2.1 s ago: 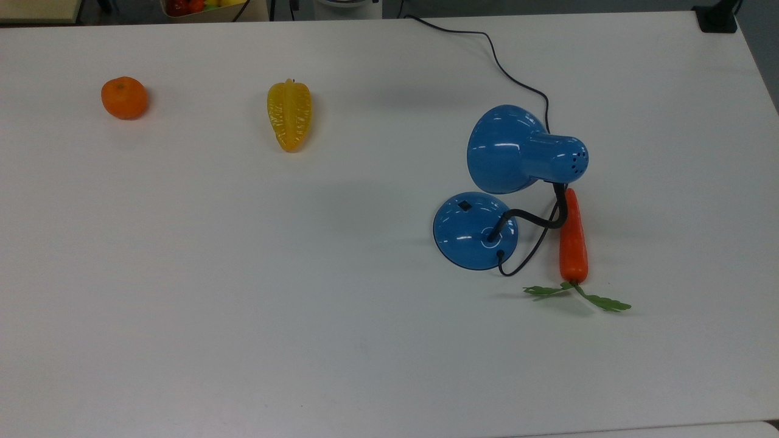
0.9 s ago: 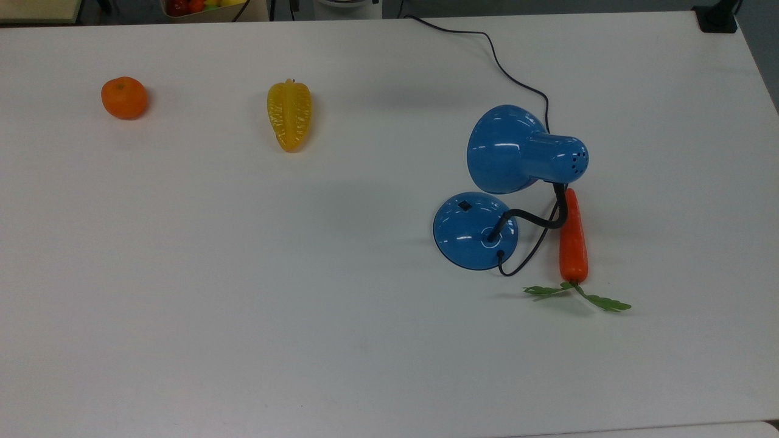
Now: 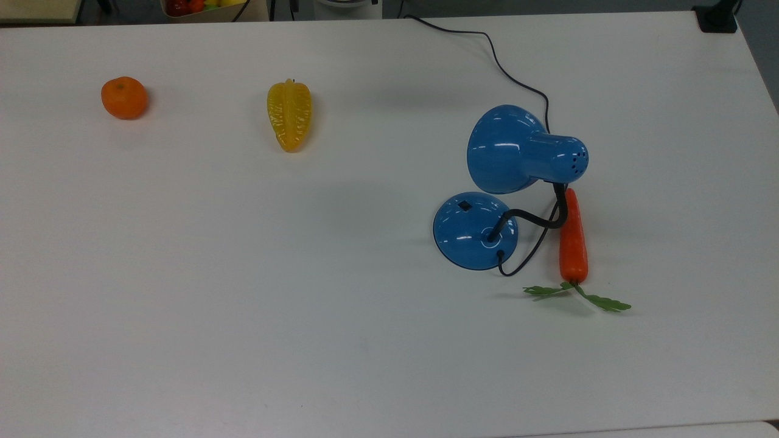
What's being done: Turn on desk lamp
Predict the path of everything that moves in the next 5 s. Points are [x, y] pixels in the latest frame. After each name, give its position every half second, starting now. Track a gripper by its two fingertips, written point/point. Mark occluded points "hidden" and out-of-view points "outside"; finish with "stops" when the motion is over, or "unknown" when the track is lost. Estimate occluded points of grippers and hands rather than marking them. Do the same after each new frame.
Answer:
gripper: [304, 5]/outside [311, 9]/[365, 5] [331, 14]/[346, 13] [351, 21]/[351, 21] [370, 55]/[371, 54] [388, 91]/[388, 91] [410, 129]/[411, 129] [429, 159]/[429, 159] [446, 180]/[446, 180] [453, 200]/[454, 200] [456, 208]/[457, 207]

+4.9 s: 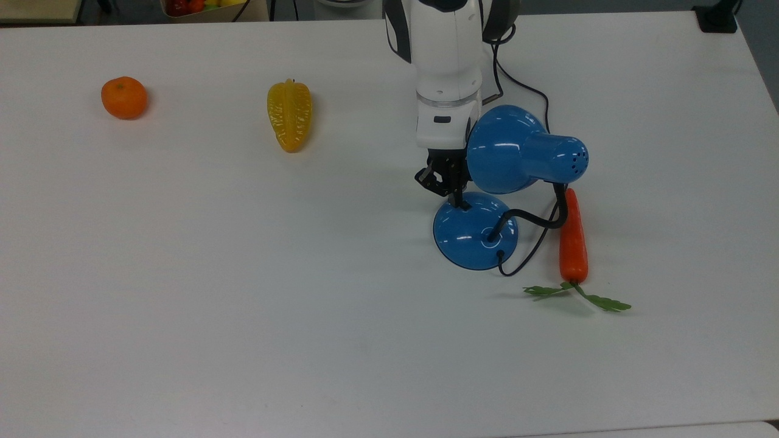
gripper: [455, 207]/[456, 206] [463, 209]/[463, 209] [463, 210]/[464, 210] [466, 211]/[467, 211] [468, 211]/[468, 211] [468, 211]/[468, 211] [469, 212]/[469, 212] [468, 212]/[469, 212] [449, 183]/[449, 182] [414, 129]/[417, 127] [352, 72]/[393, 59]

